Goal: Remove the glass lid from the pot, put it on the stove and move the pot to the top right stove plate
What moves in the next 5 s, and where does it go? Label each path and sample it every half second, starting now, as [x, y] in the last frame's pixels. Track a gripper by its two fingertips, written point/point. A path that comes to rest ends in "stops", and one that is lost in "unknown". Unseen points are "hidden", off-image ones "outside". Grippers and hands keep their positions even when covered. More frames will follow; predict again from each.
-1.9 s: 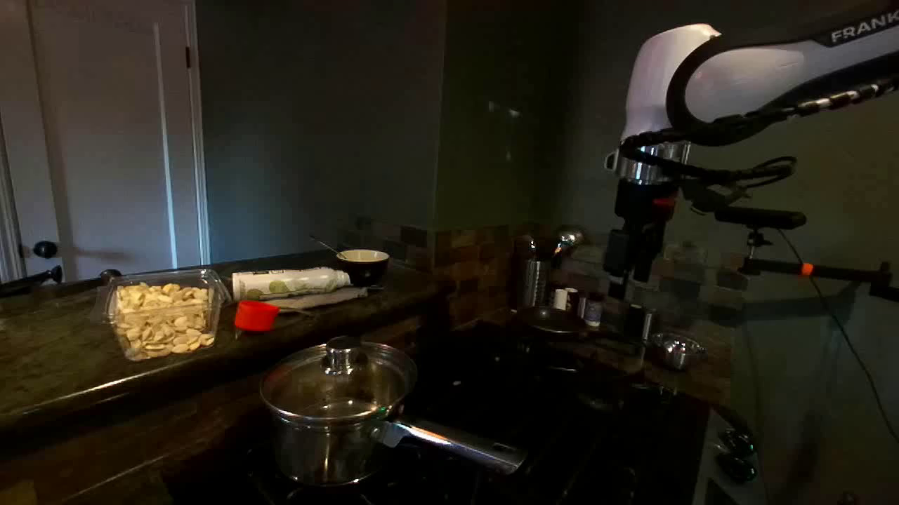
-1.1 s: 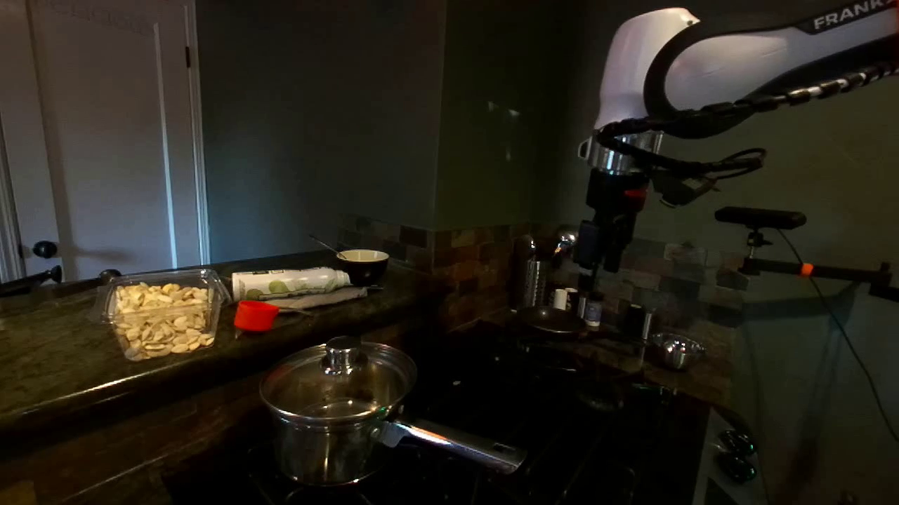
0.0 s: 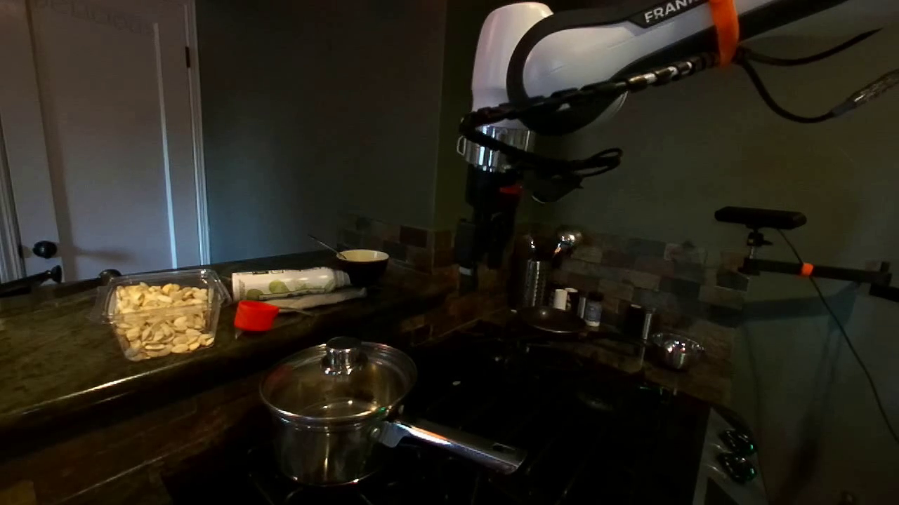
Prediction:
glass lid with metal knob: [339, 379] [339, 379] [339, 379] [339, 379] [339, 379] [339, 379] [340, 378] [341, 371] [330, 338] [320, 336] [367, 326]
gripper: [496, 269]/[473, 289] [408, 277]/[380, 299] [378, 302]/[346, 326] [375, 305]/[338, 328] [371, 321]/[323, 345] [367, 335]/[324, 357] [358, 343]/[331, 356] [358, 338]/[332, 351] [354, 295]/[328, 304] [331, 306]/[304, 318] [382, 289]/[355, 297]

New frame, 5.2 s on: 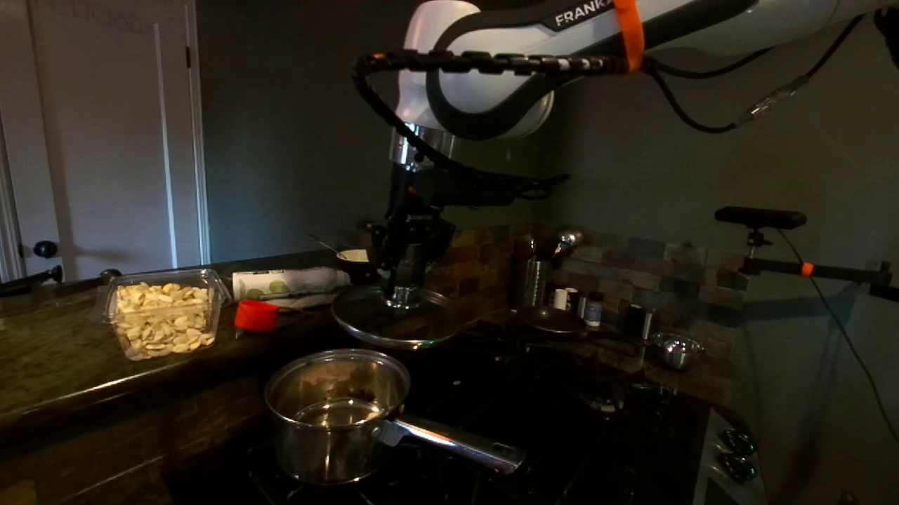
glass lid with metal knob: [398, 316] [442, 342] [487, 368] [494, 401] [489, 419] [480, 432] [471, 445] stops
gripper: [417, 287]/[392, 292] [474, 300]/[449, 300] [504, 341]/[478, 342] [511, 376]/[482, 378] [505, 391]/[476, 394] [496, 409]/[465, 413] [487, 411]/[456, 416] [483, 417]/[450, 423] [484, 378]/[426, 389] [450, 337]/[393, 342] [425, 354]/[372, 365]

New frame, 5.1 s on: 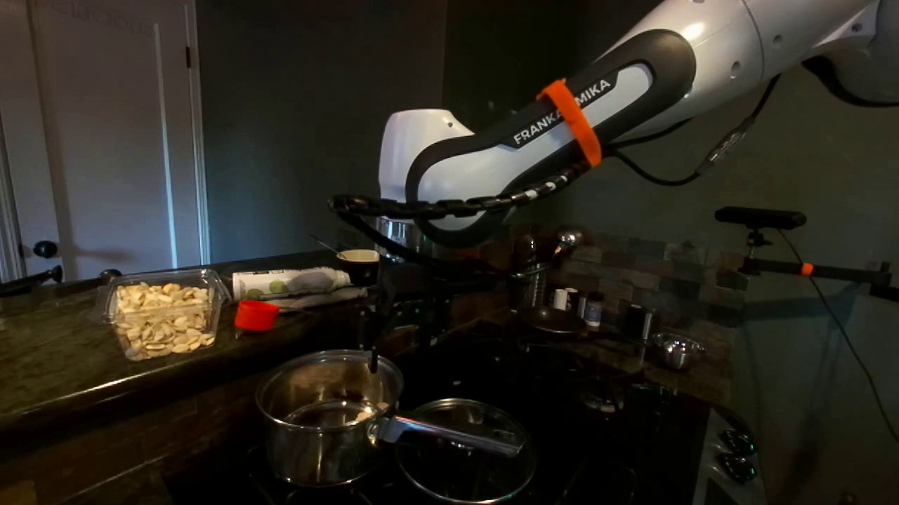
steel saucepan with long handle: [343, 418] [339, 419] [340, 409] [341, 395] [363, 364] [402, 347] [451, 346] [505, 357] [528, 334] [542, 324] [538, 322]
gripper: [423, 358]/[375, 369] [402, 386]/[387, 392] [390, 391]/[387, 392] [389, 370]/[385, 371] [421, 329]/[417, 330] [435, 327]/[431, 327] [514, 341]/[510, 341] [548, 356]/[544, 356] [575, 334]/[572, 333] [587, 334]/[584, 334] [576, 326]/[573, 326]

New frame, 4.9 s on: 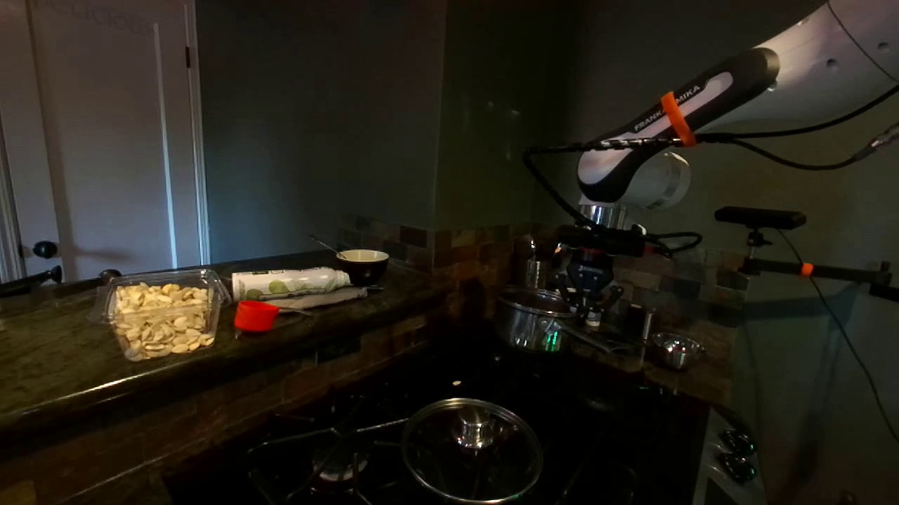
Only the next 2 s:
steel saucepan with long handle: [541, 321] [529, 322] [517, 321] [510, 326] [508, 330]
gripper: [582, 329]/[579, 328] [568, 329]/[565, 328] [557, 327]/[554, 326] [549, 331]/[546, 330] [551, 334]/[545, 333]

